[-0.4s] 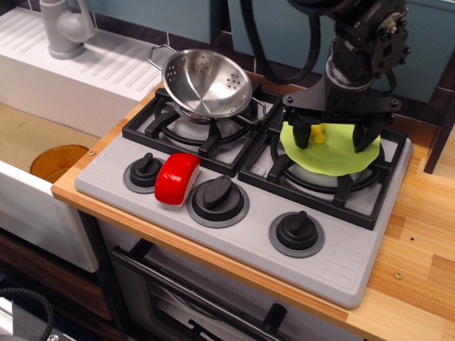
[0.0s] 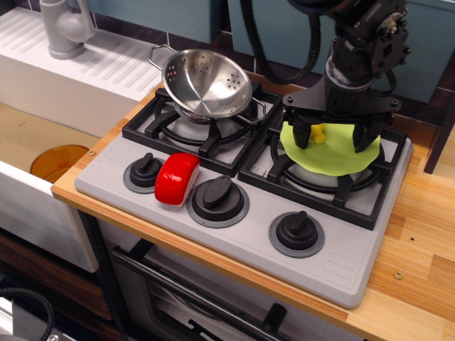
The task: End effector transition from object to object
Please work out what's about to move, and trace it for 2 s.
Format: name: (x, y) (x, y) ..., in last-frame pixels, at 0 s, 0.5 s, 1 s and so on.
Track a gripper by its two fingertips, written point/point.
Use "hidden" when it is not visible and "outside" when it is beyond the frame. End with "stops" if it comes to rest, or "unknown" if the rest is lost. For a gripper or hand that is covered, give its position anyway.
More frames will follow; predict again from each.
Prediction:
black robot gripper: (302, 148)/(358, 151) (279, 158)/(338, 164) (259, 144)/(321, 154) (215, 152)/(275, 164) (188, 156)/(248, 170)

